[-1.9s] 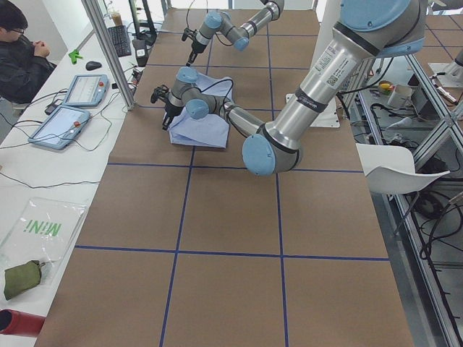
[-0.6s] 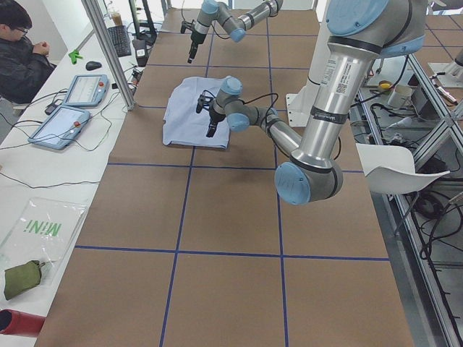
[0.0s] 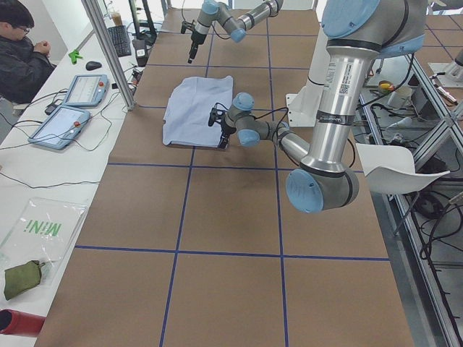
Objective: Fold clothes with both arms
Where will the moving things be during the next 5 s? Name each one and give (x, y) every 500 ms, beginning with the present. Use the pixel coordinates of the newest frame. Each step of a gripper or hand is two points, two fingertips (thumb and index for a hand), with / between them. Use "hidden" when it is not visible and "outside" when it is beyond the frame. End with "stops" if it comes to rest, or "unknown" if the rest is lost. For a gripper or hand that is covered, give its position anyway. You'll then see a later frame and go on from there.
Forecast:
light blue shirt: (198, 113) (198, 113) (198, 113) (197, 114) (195, 116) (191, 119) (183, 124) (178, 128) (178, 129) stops
hand on the left: (42, 43)/(46, 43) (43, 43)/(47, 43) (43, 43)/(47, 43) (43, 44)/(48, 43) (44, 44)/(49, 44) (45, 44)/(49, 44) (45, 43)/(50, 44) (44, 44)/(49, 45) (41, 46)/(45, 47) (37, 48)/(42, 50) (35, 49)/(40, 51)
hand on the right: (40, 44)/(44, 43) (40, 44)/(45, 43) (41, 44)/(45, 43) (41, 44)/(46, 43) (42, 45)/(46, 43) (43, 43)/(47, 41) (43, 38)/(48, 35) (42, 36)/(48, 33) (39, 40)/(44, 38) (37, 44)/(41, 42) (36, 46)/(40, 43)
robot's left gripper: (219, 146)/(223, 132) (221, 149)/(224, 136) (222, 146)/(224, 139) (225, 144)/(225, 143) (219, 145)/(219, 145) (190, 155)/(190, 155) (153, 156)/(153, 156) (132, 147)/(132, 146) (141, 150)/(148, 140) (141, 150)/(151, 137) (141, 150)/(151, 137)
robot's right gripper: (190, 64)/(191, 56) (190, 64)/(192, 57) (191, 65)/(192, 57) (191, 65)/(192, 57) (191, 65)/(192, 57) (191, 66)/(192, 58) (192, 67)/(193, 59) (193, 68)/(194, 61) (198, 80)/(202, 73) (212, 95)/(220, 89) (212, 103)/(220, 97)

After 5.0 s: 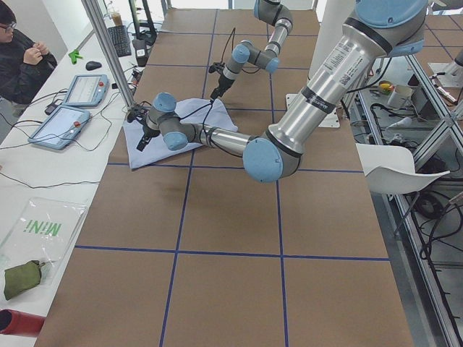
light blue shirt: (177, 132) (177, 132) (177, 132) (177, 132) (177, 131) (178, 131) (180, 128) (193, 122) (206, 115) (213, 113) (216, 113)
hand on the right: (35, 46)/(40, 43) (36, 46)/(40, 44) (36, 46)/(40, 44) (35, 46)/(40, 44) (35, 46)/(39, 44) (34, 45)/(38, 43) (39, 43)/(42, 39) (47, 38)/(52, 34) (56, 33)/(61, 30) (56, 33)/(62, 30) (48, 37)/(54, 35)
robot's left gripper: (141, 150)/(151, 137) (141, 150)/(151, 137) (142, 151)/(151, 138) (142, 152)/(152, 139) (142, 153)/(152, 139) (142, 151)/(152, 138) (146, 145)/(156, 131) (170, 131)/(178, 115) (219, 124)/(224, 106) (253, 126)/(252, 108) (259, 127)/(253, 111)
robot's right gripper: (212, 103)/(220, 97) (211, 105)/(219, 99) (212, 108)/(220, 101) (213, 108)/(219, 103) (213, 109)/(216, 107) (214, 108)/(214, 108) (217, 100)/(217, 100) (237, 90)/(237, 90) (249, 87)/(249, 87) stops

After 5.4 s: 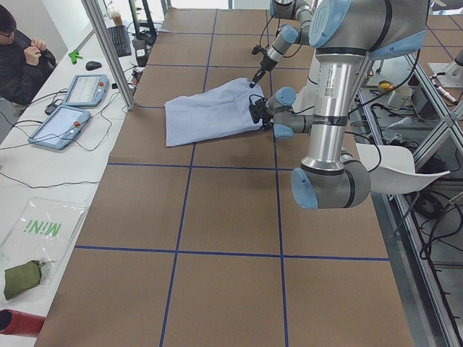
light blue shirt: (216, 113) (216, 113) (216, 113) (219, 112) (222, 111) (225, 112) (228, 116) (226, 119) (222, 121) (219, 120) (218, 120)
robot's left gripper: (260, 127)/(255, 111) (265, 128)/(259, 112) (269, 129)/(264, 115) (269, 126)/(266, 117) (267, 109)/(267, 109) (275, 84)/(275, 84) (259, 92)/(259, 91) (230, 105)/(230, 105) (207, 121)/(206, 121) (196, 137)/(196, 137) (194, 135)/(194, 135)
robot's right gripper: (251, 88)/(251, 87) (251, 88)/(251, 87) (251, 87)/(251, 87) (251, 87)/(251, 87) (253, 86)/(253, 86) (264, 71)/(264, 71) (256, 73)/(257, 73) (228, 80)/(228, 80) (201, 99)/(202, 99) (196, 104)/(196, 103) (195, 106)/(195, 105)

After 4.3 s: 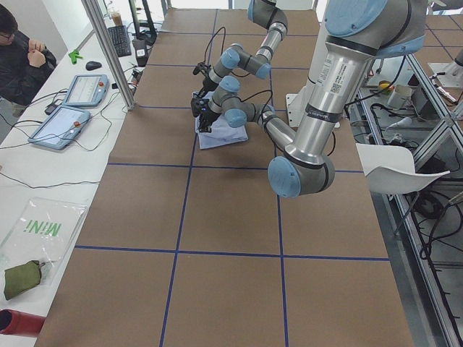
robot's left gripper: (199, 132)/(199, 131) (195, 136)/(195, 136) (194, 135)/(194, 134) (192, 132)/(194, 119) (185, 143)/(193, 128) (171, 179)/(186, 163) (174, 222)/(189, 201) (195, 250)/(205, 225) (203, 255)/(212, 230) (208, 247)/(215, 221) (219, 251)/(225, 225)
robot's right gripper: (197, 102)/(197, 102) (195, 105)/(196, 105) (194, 106)/(195, 105) (185, 98)/(189, 90) (192, 56)/(192, 47) (208, 19)/(204, 11) (226, 2)/outside (237, 5)/outside (241, 7)/(239, 2) stops

